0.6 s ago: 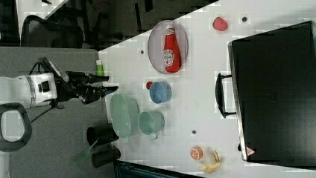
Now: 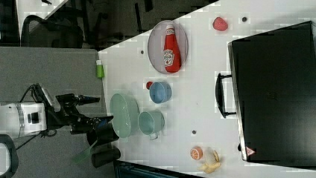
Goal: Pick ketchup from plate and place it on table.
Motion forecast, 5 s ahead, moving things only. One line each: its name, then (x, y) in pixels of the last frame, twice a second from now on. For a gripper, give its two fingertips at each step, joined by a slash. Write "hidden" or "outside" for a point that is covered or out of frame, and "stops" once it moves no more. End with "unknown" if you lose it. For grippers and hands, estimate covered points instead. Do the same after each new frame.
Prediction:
red ketchup bottle: (172, 51) (172, 51) (172, 51) (172, 51) (172, 51) (172, 51) (172, 51) (164, 53) (154, 55) (143, 58) (148, 72)
black robot gripper: (100, 99)/(113, 118) (116, 90)/(130, 104) (133, 81)/(147, 91) (147, 73)/(159, 79) (158, 65)/(167, 69) (167, 60)/(174, 63) (175, 54)/(181, 57) (169, 55)/(175, 57) (158, 57)/(164, 60) (147, 60)/(154, 62) (151, 75)/(159, 77)

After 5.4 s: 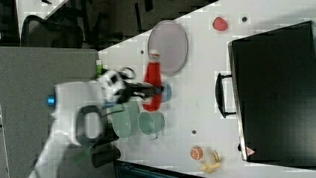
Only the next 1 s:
red ketchup bottle: (153, 83) (183, 102) (191, 96)
black robot gripper: (156, 88)/(163, 89) (184, 107)/(191, 109) (189, 103)/(195, 105)

